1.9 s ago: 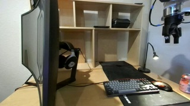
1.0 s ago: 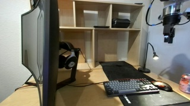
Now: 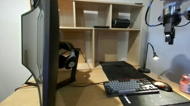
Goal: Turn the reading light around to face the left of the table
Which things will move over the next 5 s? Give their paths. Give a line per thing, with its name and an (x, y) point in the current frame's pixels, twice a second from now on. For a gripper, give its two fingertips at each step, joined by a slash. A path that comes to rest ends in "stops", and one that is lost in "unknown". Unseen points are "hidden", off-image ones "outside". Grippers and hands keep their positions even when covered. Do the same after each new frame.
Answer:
gripper: (170, 44)/(168, 42) (170, 44)/(168, 42) (169, 45)/(170, 42) (171, 45)/(171, 44) (170, 53)/(173, 58) (173, 59)/(174, 63) (170, 65)/(172, 68) (169, 64)/(173, 66) (164, 56)/(169, 57) (151, 47)/(151, 46) (148, 48)/(145, 47)

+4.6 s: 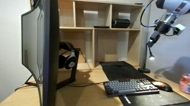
black gooseneck reading lamp: (146, 59) (146, 60) (147, 60) (146, 60) (145, 60) (145, 59) (143, 57) (141, 55) (140, 53) stops
gripper: (150, 47)/(149, 46) (149, 48)/(146, 46) (159, 47)/(155, 46) (157, 52)/(151, 51) (148, 53)/(142, 52) (140, 51)/(138, 50) (137, 48)/(137, 48) (134, 46)/(134, 45) (135, 40)/(135, 40) (138, 37)/(137, 37) (143, 40)/(143, 40)

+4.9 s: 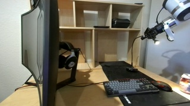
black gooseneck reading lamp: (140, 54) (139, 53) (139, 53) (139, 54) (140, 58) (141, 59) (141, 59) (139, 59) stops
gripper: (142, 40)/(142, 40) (142, 38)/(142, 38) (139, 37)/(139, 37) (141, 41)/(140, 41) (142, 51)/(141, 51) (142, 51)/(142, 52) (146, 55)/(142, 55) (151, 45)/(146, 42) (155, 47)/(148, 44) (169, 45)/(159, 45) (165, 49)/(155, 49)

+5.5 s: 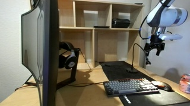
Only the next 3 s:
black gooseneck reading lamp: (138, 59) (134, 60) (133, 59) (132, 59) (132, 59) (130, 59) (127, 59)
gripper: (157, 55)/(147, 56) (148, 59)/(139, 59) (141, 53)/(132, 52) (140, 51)/(131, 49) (140, 51)/(131, 50) (133, 55)/(124, 52) (125, 53)/(117, 51)

